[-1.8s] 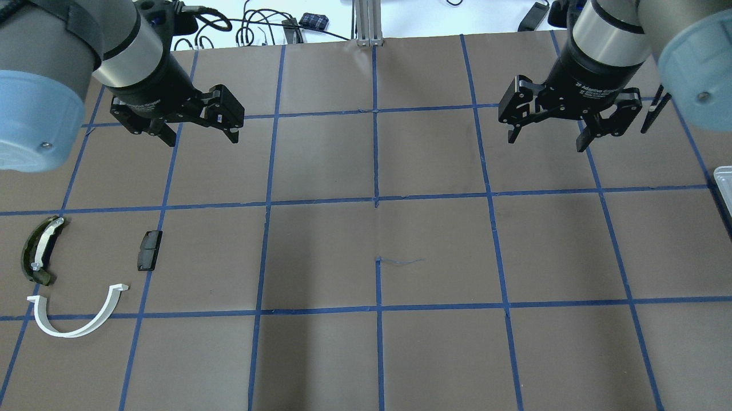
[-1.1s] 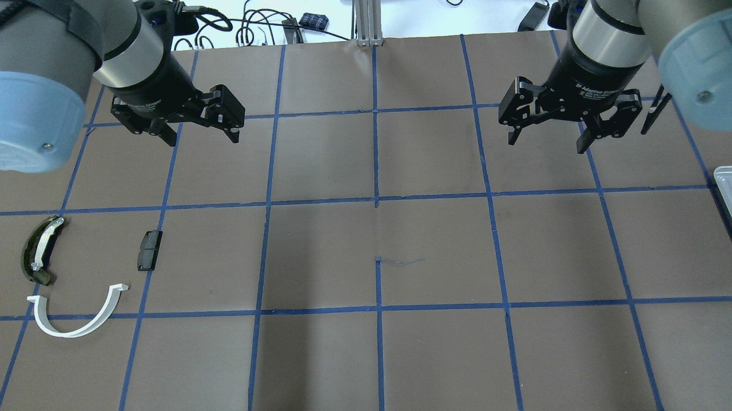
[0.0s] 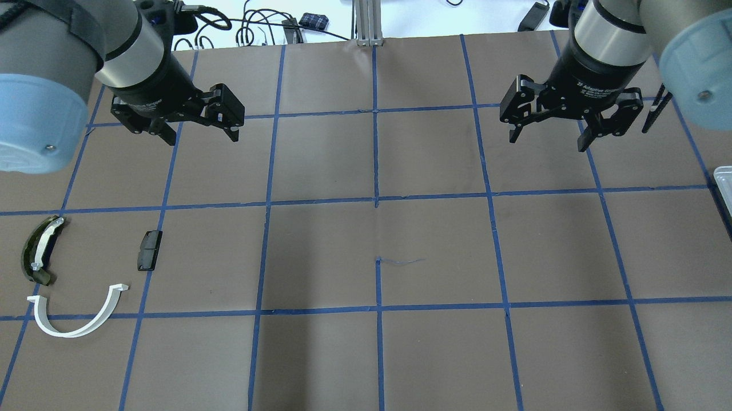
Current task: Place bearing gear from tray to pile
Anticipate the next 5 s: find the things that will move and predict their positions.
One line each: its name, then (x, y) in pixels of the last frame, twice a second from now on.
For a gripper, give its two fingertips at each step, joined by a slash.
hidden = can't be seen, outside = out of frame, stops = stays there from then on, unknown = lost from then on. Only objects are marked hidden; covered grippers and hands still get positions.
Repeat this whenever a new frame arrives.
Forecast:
robot's right gripper: (514, 138)/(577, 147) (532, 133)/(595, 144) (643, 124)/(707, 143) outside outside outside outside outside outside outside (677, 150)/(689, 153)

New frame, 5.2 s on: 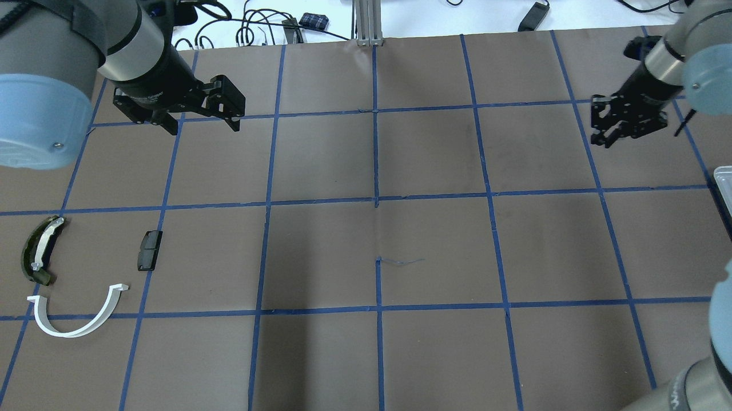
small black bearing gear: (598, 140) (480, 158) (407, 197) (382, 228) (371, 236) stops
robot's left gripper: (180, 130)/(236, 126) (181, 124)/(237, 120) (182, 124)/(238, 121) (178, 127)/(234, 122) (208, 175)/(257, 170) (259, 224)/(300, 214) (318, 244)/(358, 232) (336, 244)/(375, 234) (338, 242)/(377, 233) (342, 241)/(376, 234) (356, 242)/(368, 239)
robot's right gripper: (599, 140)/(610, 143) (474, 156)/(485, 159) (403, 197)/(414, 200) (377, 228)/(387, 232) (366, 234)/(377, 237) (374, 201)/(409, 211) (463, 160)/(506, 166) (587, 159)/(628, 152) (681, 183)/(711, 160) outside outside

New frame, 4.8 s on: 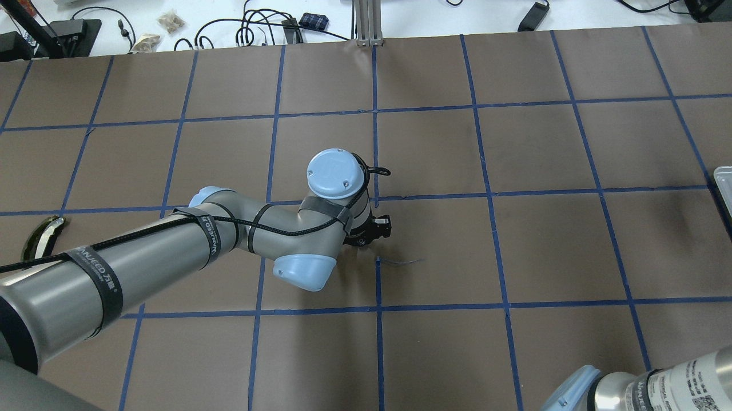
small black bearing gear: (367, 239) hidden hidden hidden hidden (131, 218) stops
small black bearing gear: hidden hidden hidden hidden hidden hidden hidden hidden (589, 170) (482, 178) (407, 208)
robot's left gripper: (353, 243)/(369, 240) (352, 227)/(365, 225) (285, 196)/(299, 196) (181, 193)/(194, 194) (126, 206)/(138, 208) (118, 208)/(136, 211) (124, 192)/(161, 197) (157, 167)/(202, 166) (189, 152)/(241, 152) (195, 151)/(250, 152) (197, 153)/(251, 154)
robot's right gripper: outside outside outside outside outside outside outside (727, 200)/(726, 190) (593, 172)/(595, 165) (477, 177)/(482, 171) (407, 209)/(414, 203)

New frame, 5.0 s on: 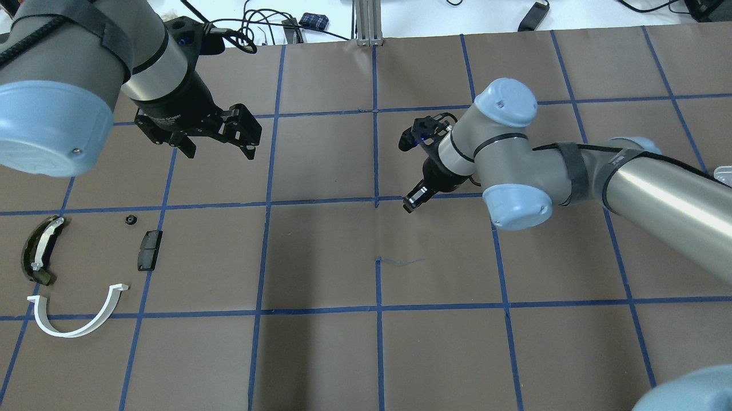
small black bearing gear: (408, 207) (376, 226) (356, 239) (360, 241) (360, 241) (360, 241) (360, 240) (359, 236) (357, 232) hidden hidden
robot's left gripper: (196, 153)/(251, 154) (196, 155)/(251, 156) (199, 157)/(253, 158) (233, 191)/(284, 193) (291, 227)/(337, 226) (326, 232)/(368, 231) (334, 235)/(374, 234) (342, 241)/(375, 240) (353, 236)/(364, 236) (321, 212)/(332, 213) (216, 222)/(226, 225)
robot's right gripper: (410, 207)/(417, 202) (362, 232)/(370, 226) (358, 239)/(366, 233) (366, 223)/(397, 203) (454, 187)/(493, 176) (531, 152)/(585, 150) (517, 154)/(576, 160) (510, 159)/(570, 164) (521, 154)/(583, 158) stops

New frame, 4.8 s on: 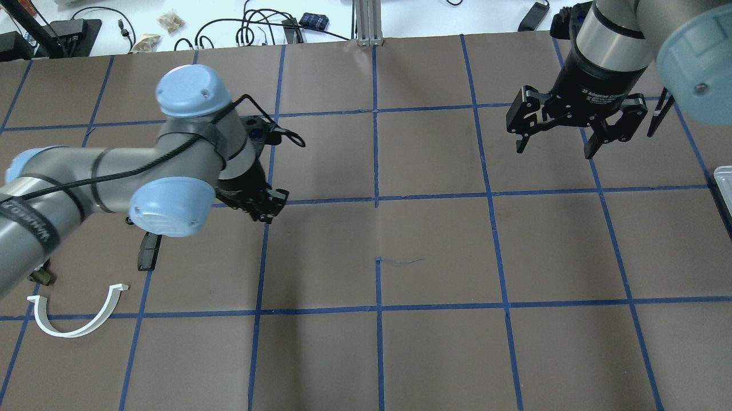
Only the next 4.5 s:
robot's left gripper: (259, 217)/(270, 218) (134, 231)/(144, 233) (97, 219)/(107, 221) (99, 220)/(110, 222) (80, 211)/(114, 218) (83, 177)/(129, 178) (142, 131)/(202, 129) (185, 142)/(242, 138) (186, 159)/(244, 155) (185, 163)/(243, 159)

